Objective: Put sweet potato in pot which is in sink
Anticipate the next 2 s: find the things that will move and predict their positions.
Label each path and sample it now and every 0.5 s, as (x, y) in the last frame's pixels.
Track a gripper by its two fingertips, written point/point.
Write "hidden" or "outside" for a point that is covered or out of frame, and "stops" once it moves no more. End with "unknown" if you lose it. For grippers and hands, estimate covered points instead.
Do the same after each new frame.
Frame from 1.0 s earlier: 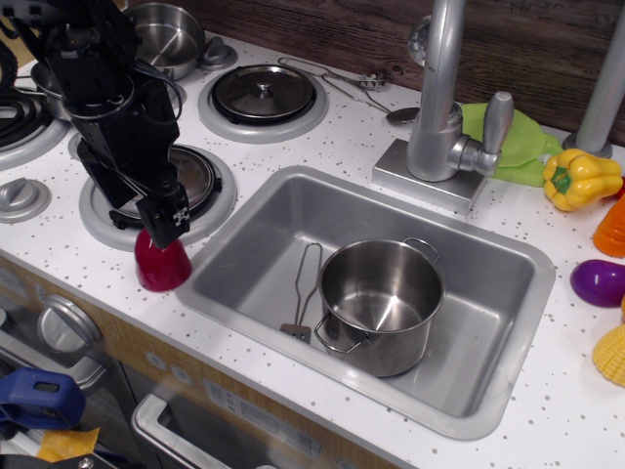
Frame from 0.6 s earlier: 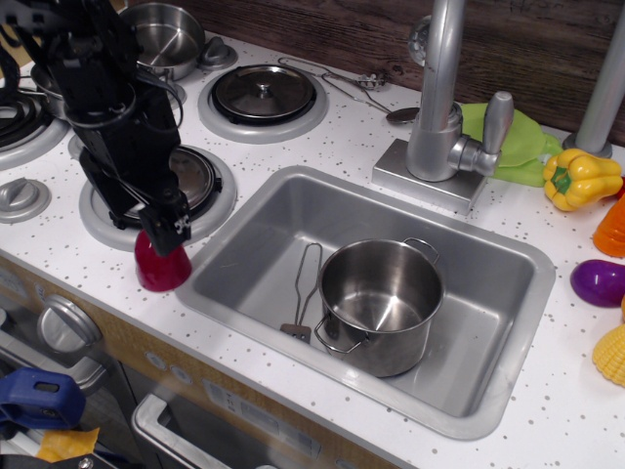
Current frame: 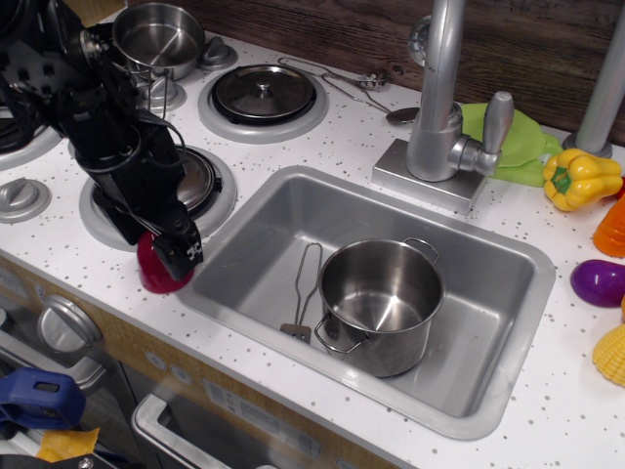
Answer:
dark red toy sweet potato: (164, 262) (162, 268) (178, 257) (271, 279) (364, 302)
black robot gripper: (133, 243)/(178, 279) (134, 259)/(178, 288) (149, 248)/(193, 279) (242, 232)/(294, 264) (335, 215)/(395, 249)

